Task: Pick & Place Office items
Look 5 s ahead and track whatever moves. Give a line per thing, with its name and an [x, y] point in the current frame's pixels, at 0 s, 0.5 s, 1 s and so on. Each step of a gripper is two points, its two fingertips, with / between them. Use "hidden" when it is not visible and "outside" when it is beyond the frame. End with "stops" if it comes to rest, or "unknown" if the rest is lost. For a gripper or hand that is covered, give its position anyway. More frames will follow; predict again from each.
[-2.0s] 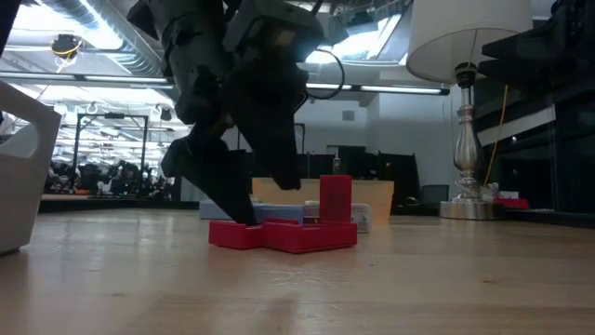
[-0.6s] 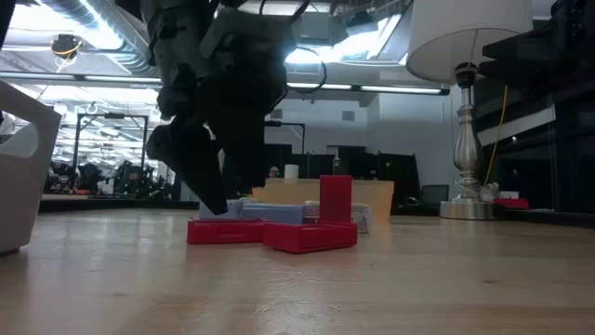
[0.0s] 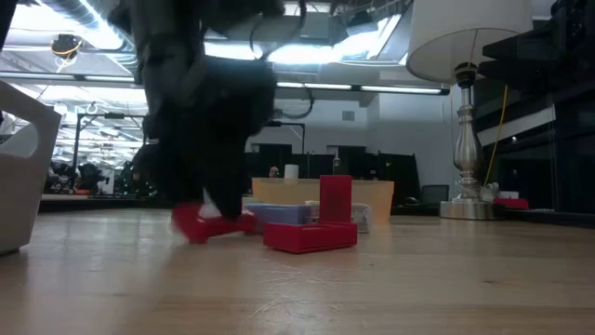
flat red box: [214, 223] [235, 232] [240, 232] [240, 232] [240, 232] [238, 231] [232, 230] [228, 165] [144, 43] [3, 4] hidden
left gripper: [191, 212]/[232, 220] [202, 231]/[235, 221] [221, 223]/[255, 202] [212, 225]/[252, 210] [210, 232]/[243, 233] [208, 234]/[231, 242] [202, 234]/[218, 241] [191, 166]/[208, 172] [104, 33]/[121, 35] outside outside

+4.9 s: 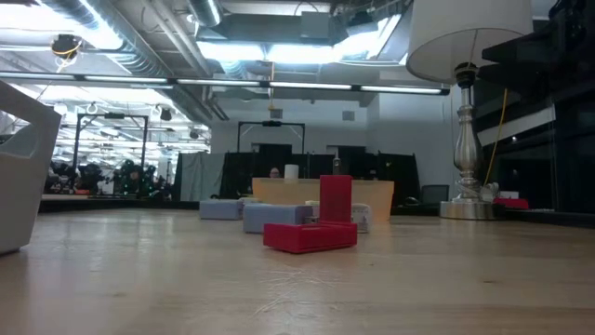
flat red box: [310, 236] [310, 236] [310, 236] [310, 236] [310, 236] [310, 236] [310, 236] [310, 236] [295, 235] [283, 234] [266, 234]
red wall charger: [336, 205] [336, 205] [336, 205] [336, 205] [336, 205] [341, 205] [350, 206] [355, 207] stops
left gripper: outside outside [14, 35]/[39, 51] [181, 65]/[197, 74] [223, 142]/[248, 148] [246, 179]/[282, 179] [255, 189]/[307, 182] [266, 211]/[332, 199] [266, 225]/[331, 230] [264, 228]/[307, 240] [254, 228]/[287, 242]
right gripper: [482, 53]/[477, 72] [479, 56]/[477, 74] [479, 56]/[477, 74] [480, 55]/[477, 73] [481, 51]/[478, 70] [487, 43]/[479, 64] [496, 32]/[482, 55] [502, 26]/[483, 50] stops

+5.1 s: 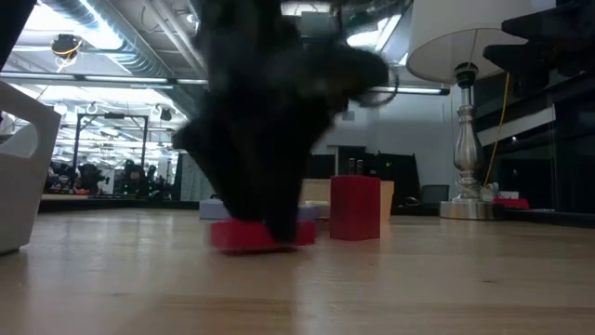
flat red box: [262, 234] [186, 133] [60, 24] hidden hidden hidden hidden hidden hidden hidden hidden
white plastic bin: [9, 167] [9, 167] [9, 167] [9, 167] [15, 167] [22, 167] [33, 168] [51, 170] [64, 171] [78, 172] [88, 173]
left gripper: [252, 228]/[284, 242] [177, 128]/[206, 141] outside outside outside outside outside [74, 157]/[97, 161] [140, 151]/[162, 149] [206, 145]/[228, 138] [255, 137]/[280, 123]
right gripper: [502, 26]/[483, 50] [502, 26]/[483, 50] [502, 26]/[483, 50] [502, 26]/[483, 50] [502, 26]/[483, 51] [502, 27]/[483, 52] [500, 33]/[483, 57] [488, 44]/[477, 67] [470, 63]/[465, 83] [452, 82]/[453, 99] [429, 102]/[437, 118]

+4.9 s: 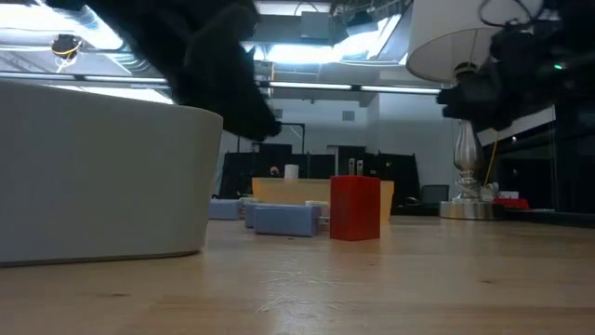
small cream charger: [318, 211] [318, 211] [318, 211] [315, 211] [306, 211] [297, 211] stops
left gripper: [258, 140]/[280, 128] [243, 122]/[280, 102] [228, 104]/[281, 76] [221, 85]/[267, 67] [228, 63]/[234, 85] [228, 62]/[235, 85] [226, 60]/[233, 83] [224, 57]/[233, 82] [221, 52]/[231, 79] stops
right gripper: [437, 97]/[443, 113] [398, 121]/[411, 139] [358, 145]/[378, 165] [329, 172]/[354, 188] [314, 201]/[344, 207] [296, 191]/[312, 195] [308, 199]/[335, 207] [338, 163]/[361, 189] [343, 138]/[376, 153] [361, 123]/[371, 151] [369, 143]/[367, 175]

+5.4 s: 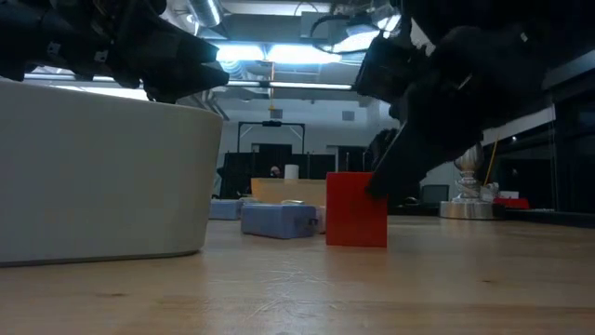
red wall charger: [356, 208] [342, 169] [327, 129] [324, 124] [338, 170] [348, 200] [354, 204] stops
right gripper: [361, 177]/[367, 192] [345, 147]/[350, 159] [330, 117]/[333, 127] [322, 112]/[330, 122] [326, 146]/[347, 157] [323, 169]/[351, 180] [309, 176]/[333, 182] [295, 186]/[317, 188] [284, 201]/[305, 200] [281, 208]/[296, 209] [276, 184]/[295, 185]

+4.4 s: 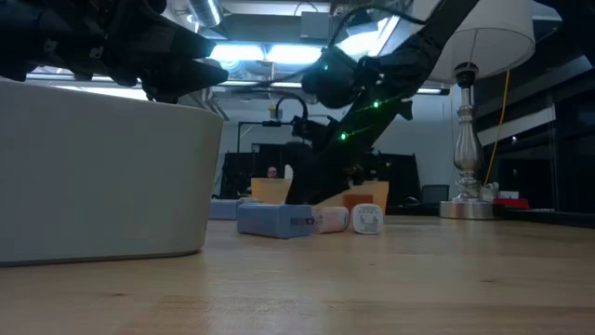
blue wall charger: [274, 221] [274, 221] [274, 221] [274, 221] [274, 221] [274, 221] [274, 221] [274, 221] [274, 221] [267, 204] [265, 204]
white and purple charger: [367, 219] [367, 219] [367, 219] [367, 219] [367, 219] [367, 219] [367, 219] [367, 219] [367, 219] [372, 219] [394, 219]
right gripper: [282, 213]/[297, 214] [277, 189]/[296, 190] [273, 164]/[295, 166] [279, 141]/[301, 142] [297, 158]/[322, 161] [276, 153]/[298, 160] [269, 161]/[291, 168] [268, 174]/[290, 181] [267, 187]/[290, 193] [258, 206]/[282, 217] [261, 213]/[275, 223]

